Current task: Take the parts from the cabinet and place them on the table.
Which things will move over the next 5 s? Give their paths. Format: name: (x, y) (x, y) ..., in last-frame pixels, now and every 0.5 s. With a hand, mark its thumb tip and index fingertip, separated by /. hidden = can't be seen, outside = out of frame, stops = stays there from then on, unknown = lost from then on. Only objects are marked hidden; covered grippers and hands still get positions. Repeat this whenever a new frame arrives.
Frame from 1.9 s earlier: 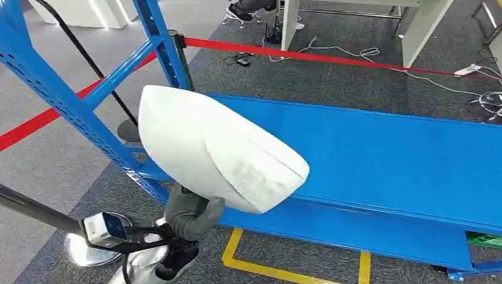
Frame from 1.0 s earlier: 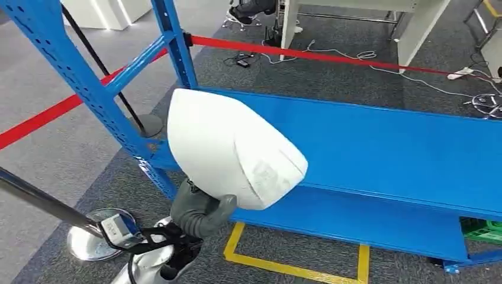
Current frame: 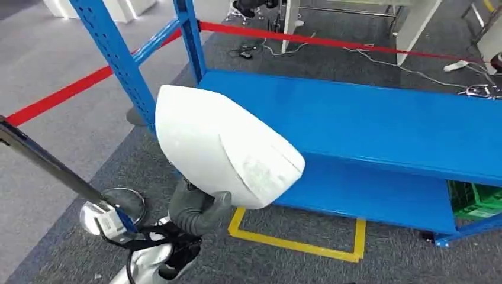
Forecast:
white side mirror cover: (224, 145) (220, 145) (206, 147) (202, 148) (193, 151) (185, 150) (179, 148) (173, 145) (171, 145) (172, 145) (179, 146)
left robot hand: (224, 194)/(209, 158) (221, 193)/(206, 158) (213, 194)/(197, 159) (209, 195)/(193, 161) (202, 198)/(185, 163) (197, 197)/(179, 163) (194, 193)/(174, 161) (191, 190)/(170, 159) (190, 190)/(169, 158) (191, 190)/(169, 158) (196, 191)/(175, 159)

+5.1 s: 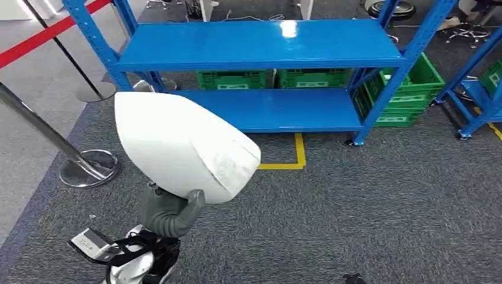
white side mirror cover: (181, 146) (184, 146) (188, 145) (187, 146) (193, 146) (194, 147) (193, 146) (189, 147) (213, 151) (222, 157) (226, 158)
left robot hand: (198, 191)/(177, 159) (199, 192)/(178, 159) (203, 192)/(183, 159) (202, 191)/(182, 158) (206, 191)/(187, 159) (206, 192)/(188, 159) (206, 191)/(187, 158) (202, 191)/(184, 159) (215, 190)/(204, 160) (221, 201)/(210, 167) (224, 203)/(214, 168)

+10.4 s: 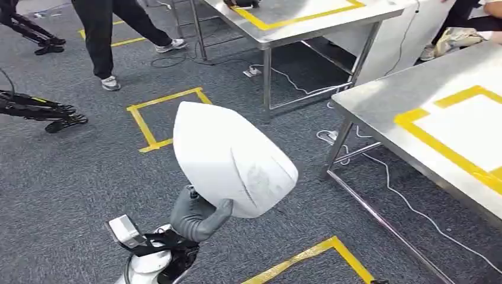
white side mirror cover: (230, 158) (230, 157) (231, 157) (231, 157) (231, 157) (230, 157) (233, 158) (233, 158) (230, 157) (221, 157) (212, 158)
left robot hand: (227, 201)/(217, 165) (228, 199)/(217, 164) (227, 199)/(217, 163) (228, 199)/(218, 163) (228, 199)/(218, 163) (228, 199)/(217, 163) (229, 201)/(219, 165) (229, 198)/(220, 163) (226, 197)/(217, 163) (218, 198)/(210, 163) (211, 199)/(202, 165)

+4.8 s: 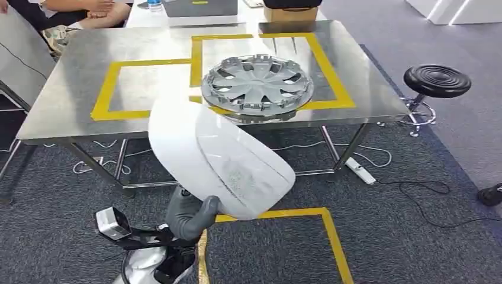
white side mirror cover: (216, 158) (207, 158) (214, 158) (204, 155) (194, 152) (191, 151) (189, 151) (187, 151) (184, 150) (187, 151) (192, 151)
left robot hand: (213, 198)/(206, 164) (208, 200)/(198, 166) (213, 201)/(204, 166) (207, 196)/(195, 163) (201, 192)/(186, 160) (199, 190)/(183, 159) (197, 190)/(181, 159) (196, 190)/(179, 159) (195, 188)/(178, 158) (197, 189)/(180, 159) (200, 191)/(184, 160)

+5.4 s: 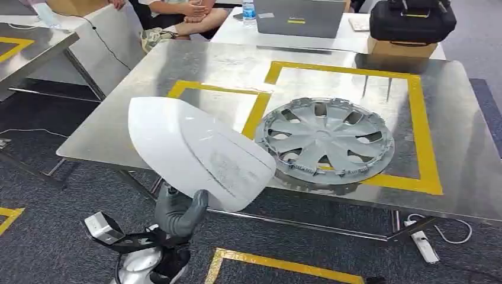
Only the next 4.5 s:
white side mirror cover: (196, 152) (199, 152) (201, 153) (205, 152) (209, 151) (214, 153) (220, 156) (219, 157) (214, 156) (209, 155)
left robot hand: (202, 192)/(187, 161) (206, 191)/(191, 160) (206, 194)/(191, 161) (210, 192)/(195, 160) (213, 190)/(198, 158) (215, 191)/(202, 159) (217, 193)/(207, 161) (216, 195)/(207, 162) (213, 195)/(202, 162) (210, 195)/(198, 162)

